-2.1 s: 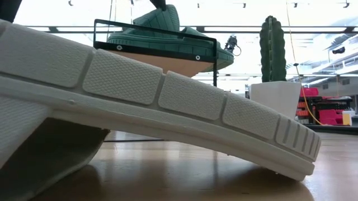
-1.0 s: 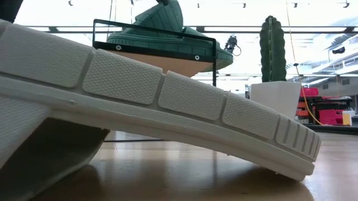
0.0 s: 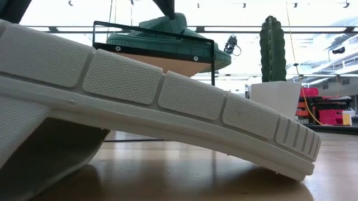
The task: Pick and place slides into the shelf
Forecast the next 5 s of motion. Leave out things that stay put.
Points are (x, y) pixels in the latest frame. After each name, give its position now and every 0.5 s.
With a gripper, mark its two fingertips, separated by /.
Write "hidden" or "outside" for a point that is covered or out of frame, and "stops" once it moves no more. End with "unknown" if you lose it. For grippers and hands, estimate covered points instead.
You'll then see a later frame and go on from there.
green slide sandal: (166, 41) (167, 47) (166, 48) (165, 50) (165, 53) (165, 54) stops
left gripper: (173, 19)/(170, 22) (183, 27)/(181, 30) (183, 28)/(181, 31) (184, 30)/(181, 33) (190, 26)/(184, 29) (192, 12)/(188, 13) (194, 1)/(190, 0) outside outside outside outside
right gripper: outside outside outside outside outside outside outside outside outside (242, 11)/(245, 13) (220, 32)/(223, 34)

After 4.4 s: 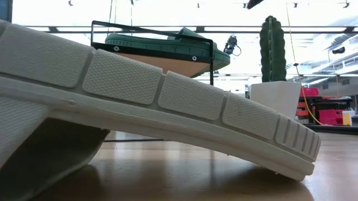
green slide sandal: (164, 56) (164, 56) (164, 56) (163, 56) (161, 56) (159, 56) stops
right gripper: (247, 7)/(249, 9) (225, 28)/(227, 30) (202, 49)/(206, 51) (201, 49)/(205, 51) (199, 48)/(203, 50) (199, 50)/(203, 52) (200, 54)/(204, 56) (203, 58)/(207, 59) (210, 58)/(214, 59) (208, 54)/(211, 56) (200, 37)/(203, 40)

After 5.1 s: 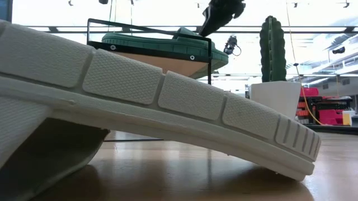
white slide sandal: (131, 109) (131, 109) (131, 109) (131, 109) (131, 109) (131, 109) (128, 106) (123, 102) (143, 104) (151, 103) (159, 89)

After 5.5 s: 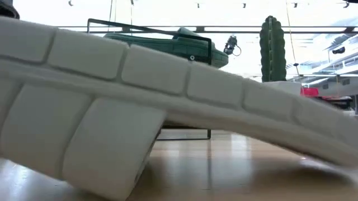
white slide sandal: (157, 108) (151, 106) (159, 106) (182, 64) (210, 11) hidden hidden hidden hidden hidden hidden

